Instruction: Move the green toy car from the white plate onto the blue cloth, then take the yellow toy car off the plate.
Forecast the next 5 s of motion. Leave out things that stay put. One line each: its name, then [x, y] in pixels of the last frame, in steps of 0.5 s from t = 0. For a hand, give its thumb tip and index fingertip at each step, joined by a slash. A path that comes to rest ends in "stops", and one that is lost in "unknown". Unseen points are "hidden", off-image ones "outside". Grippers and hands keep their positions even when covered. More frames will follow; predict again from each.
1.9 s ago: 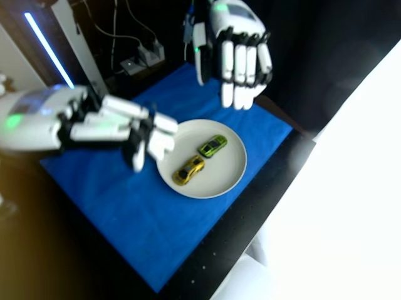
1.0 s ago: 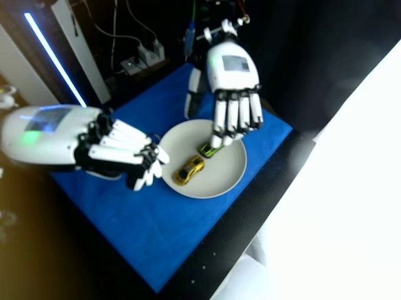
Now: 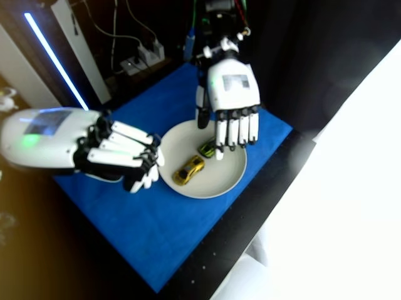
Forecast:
green toy car: [212, 146] [212, 146] [212, 146] [212, 146] [212, 146] [211, 147] [211, 141] [208, 122] [198, 107] [186, 107] [175, 108]
right robot hand: [202, 127]/[219, 158] [200, 131]/[218, 160] [199, 135]/[216, 163] [201, 137]/[215, 162] [205, 138]/[215, 159] [206, 139]/[216, 155] [206, 134]/[216, 148] [202, 116]/[210, 128] [189, 98]/[197, 110] [177, 89]/[188, 107] [164, 80]/[180, 103]

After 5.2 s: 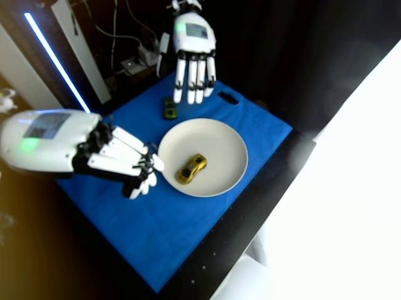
left robot hand: [122, 176]/[161, 169] [133, 173]/[170, 167] [153, 168]/[186, 163] [171, 164]/[200, 163] [181, 160]/[206, 164] [184, 160]/[209, 164] [185, 161]/[211, 165] [186, 161]/[211, 165] [185, 163]/[210, 166] stops
right robot hand: [159, 76]/[177, 102] [165, 76]/[188, 98] [176, 76]/[205, 92] stops

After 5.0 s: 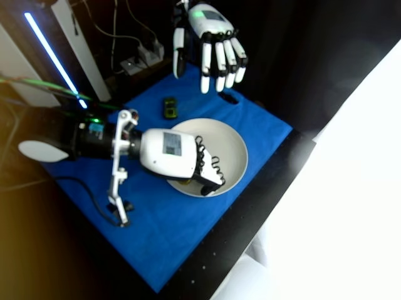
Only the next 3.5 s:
yellow toy car: [191, 169] [193, 173] [191, 174] [189, 172] hidden hidden hidden [121, 151]
left robot hand: [185, 164]/[209, 168] [187, 166]/[207, 168] [185, 166]/[201, 168] [170, 161]/[187, 162] [141, 152]/[158, 152] [111, 143]/[128, 143] [111, 145]/[127, 145] [110, 140]/[138, 135]

